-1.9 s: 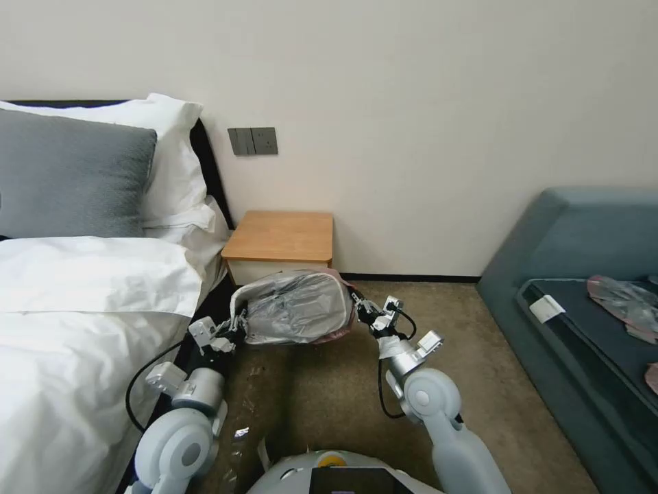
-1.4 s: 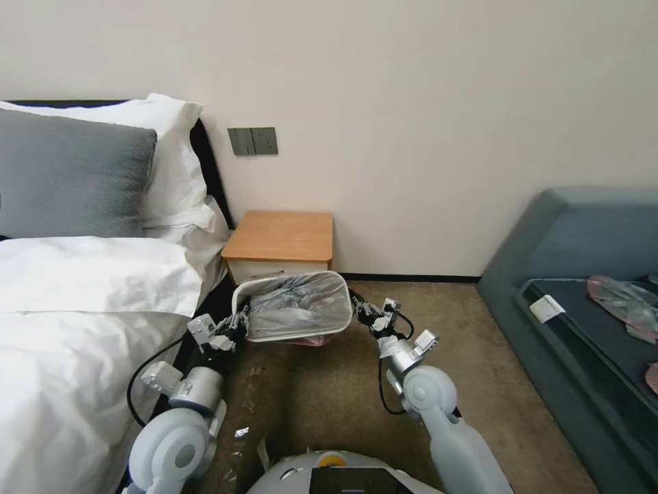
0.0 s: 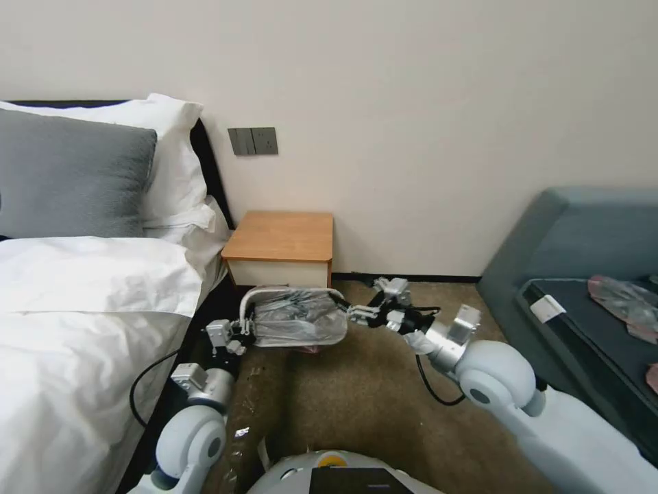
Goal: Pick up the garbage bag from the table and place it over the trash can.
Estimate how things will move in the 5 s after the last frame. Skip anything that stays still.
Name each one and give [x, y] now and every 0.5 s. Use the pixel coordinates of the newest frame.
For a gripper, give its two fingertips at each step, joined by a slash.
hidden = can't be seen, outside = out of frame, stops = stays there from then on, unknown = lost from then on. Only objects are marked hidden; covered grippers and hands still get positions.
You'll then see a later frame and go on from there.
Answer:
pale green trash can: [294, 319] [300, 321] [305, 323] [310, 325] [316, 330] [319, 332] [320, 333] [322, 334] [318, 333] [313, 335] [311, 342]
translucent garbage bag: [296, 318] [301, 320] [306, 322] [310, 324] [316, 327] [319, 329] [320, 330] [322, 331] [319, 330] [314, 332] [311, 340]
robot's left gripper: [253, 303]/[254, 303] [269, 306]/[270, 306] [269, 302]/[270, 302] [271, 299]/[272, 300] [277, 303]/[279, 304] [280, 305]/[282, 305] [284, 305]/[285, 306] [286, 307]/[287, 307] [280, 307]/[281, 307] [274, 311]/[275, 311] [274, 324]/[275, 324]
robot's right gripper: [348, 276]/[327, 297] [303, 313]/[298, 324] [296, 319]/[296, 319] [300, 319]/[300, 319] [299, 317]/[299, 318] [303, 319]/[303, 319] [308, 320]/[308, 320] [310, 318]/[310, 318] [308, 320]/[308, 320] [308, 325]/[308, 326] [327, 317]/[327, 317]

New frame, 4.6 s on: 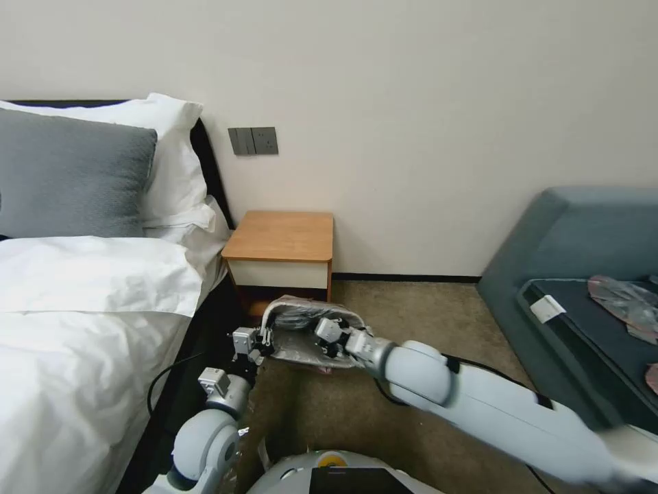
pale green trash can: [313, 336] [312, 344] [314, 355] [319, 359] [327, 366] [328, 370] [321, 366] stops
translucent garbage bag: [313, 332] [312, 343] [314, 354] [319, 358] [327, 365] [329, 368] [322, 361] stops
robot's left gripper: [273, 313]/[274, 313] [274, 327]/[275, 327] [275, 337]/[276, 337] [281, 340]/[282, 340] [292, 350]/[293, 350] [291, 354]/[294, 354] [279, 354]/[300, 352] [267, 354]/[299, 351] [243, 333]/[277, 332] [225, 315]/[265, 318] [204, 343]/[247, 343]
robot's right gripper: [309, 327]/[309, 327] [334, 304]/[334, 304] [388, 284]/[367, 295] [443, 306]/[398, 314] [448, 302]/[402, 307] [446, 302]/[400, 308] [446, 302]/[400, 307] [444, 301]/[398, 307] [444, 309]/[399, 311] [459, 335]/[412, 333] [467, 346]/[417, 342]

